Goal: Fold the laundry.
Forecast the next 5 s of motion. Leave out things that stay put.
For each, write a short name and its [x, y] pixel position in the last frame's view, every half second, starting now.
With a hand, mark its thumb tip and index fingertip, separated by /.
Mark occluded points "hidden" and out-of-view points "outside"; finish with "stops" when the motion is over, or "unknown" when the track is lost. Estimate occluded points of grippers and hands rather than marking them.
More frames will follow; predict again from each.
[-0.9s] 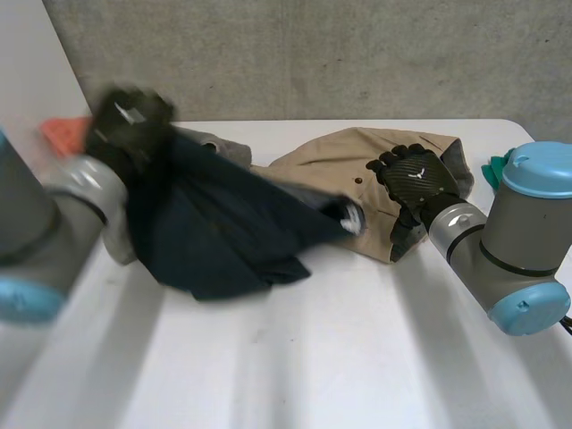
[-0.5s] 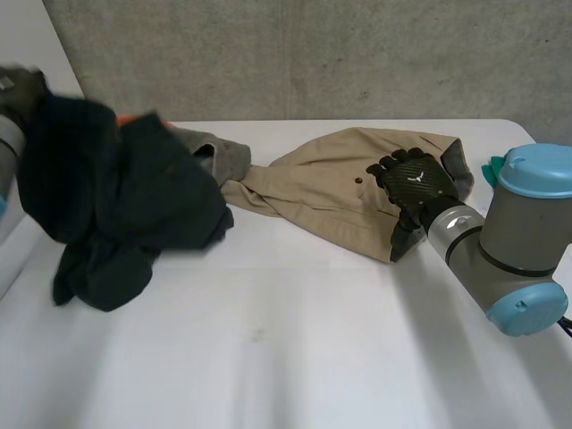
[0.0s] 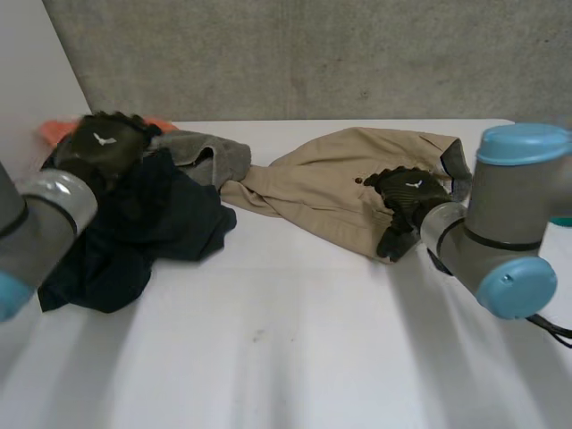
khaki shorts: [357, 186] [344, 188] [341, 173] [338, 158] [335, 143] [347, 204] [356, 252] stops
dark navy shorts: [127, 223] [121, 220] [120, 220] [119, 220] [119, 220] [120, 222] [117, 223] [101, 222] [86, 221] [86, 216] [81, 206]
grey garment: [183, 174] [183, 174] [183, 174] [183, 174] [183, 174] [185, 176] [181, 175] [154, 164] [130, 155] [140, 159] [146, 161]
left robot hand: [141, 183]/[159, 131] [168, 248]/[187, 155] outside outside outside outside [176, 161]/[195, 106] [139, 162]/[147, 125] [103, 162]/[103, 139] [112, 167]/[125, 119] [238, 287]/[284, 198]
right robot hand: [382, 253]/[365, 182] [373, 220]/[364, 189] outside outside outside outside [431, 233]/[403, 158] [426, 265]/[396, 189] [421, 288]/[390, 212] [433, 273]/[400, 193] [471, 274]/[428, 193]

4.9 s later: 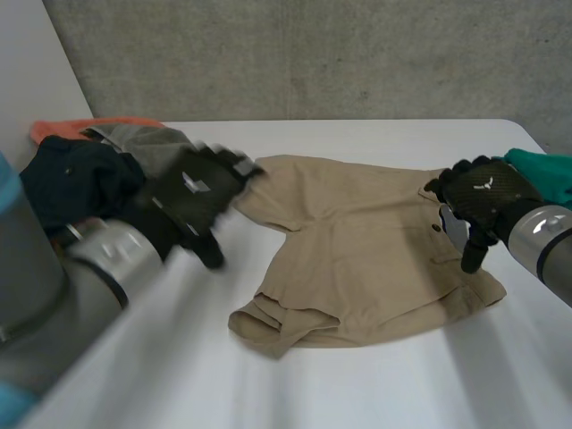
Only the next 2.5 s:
khaki shorts: [356, 252] [356, 252] [352, 255] [352, 255] [349, 253] [366, 179]
left robot hand: [217, 265]/[263, 171] [324, 376]/[368, 309] [202, 284]/[230, 214] [219, 376]/[259, 299] [246, 353]/[272, 304] [185, 139]/[194, 107]
right robot hand: [468, 270]/[425, 188] [483, 292]/[440, 212] [467, 304]/[416, 224] [501, 328]/[441, 258] [478, 297]/[456, 273] [509, 161]/[492, 132]

